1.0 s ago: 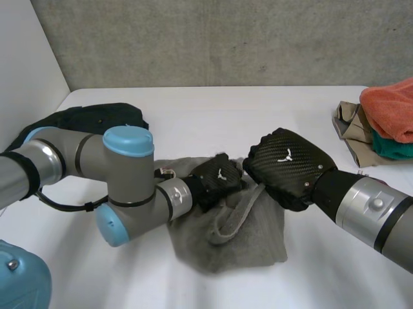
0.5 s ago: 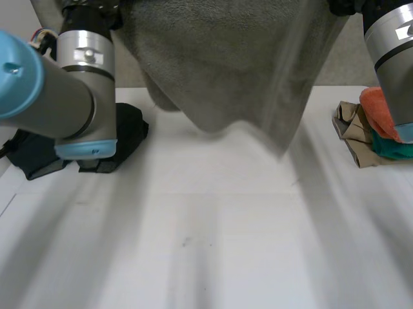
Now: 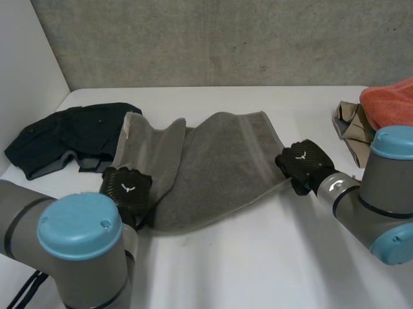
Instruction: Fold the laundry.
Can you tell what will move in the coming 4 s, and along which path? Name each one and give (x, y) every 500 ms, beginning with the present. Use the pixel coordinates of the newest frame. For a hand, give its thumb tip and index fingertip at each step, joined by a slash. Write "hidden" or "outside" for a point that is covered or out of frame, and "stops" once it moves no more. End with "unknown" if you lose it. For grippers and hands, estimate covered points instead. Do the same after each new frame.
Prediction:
gray towel: (199, 170) (195, 172) (198, 172) (202, 174) (206, 175) (207, 179) (205, 187) (205, 182) (209, 158)
left hand: (141, 212)/(143, 200) (114, 206)/(133, 152) (99, 208)/(120, 168) (90, 193)/(110, 161) (109, 208)/(125, 180) (121, 204)/(132, 180) (112, 159)/(118, 145) (109, 142)/(112, 134) (116, 168)/(119, 159)
right hand: (292, 180)/(285, 173) (297, 178)/(290, 172) (302, 178)/(295, 172) (318, 170)/(309, 165) (317, 178)/(309, 173) (317, 173)/(309, 167) (325, 142)/(316, 137) (330, 132)/(321, 126) (330, 150)/(323, 144)

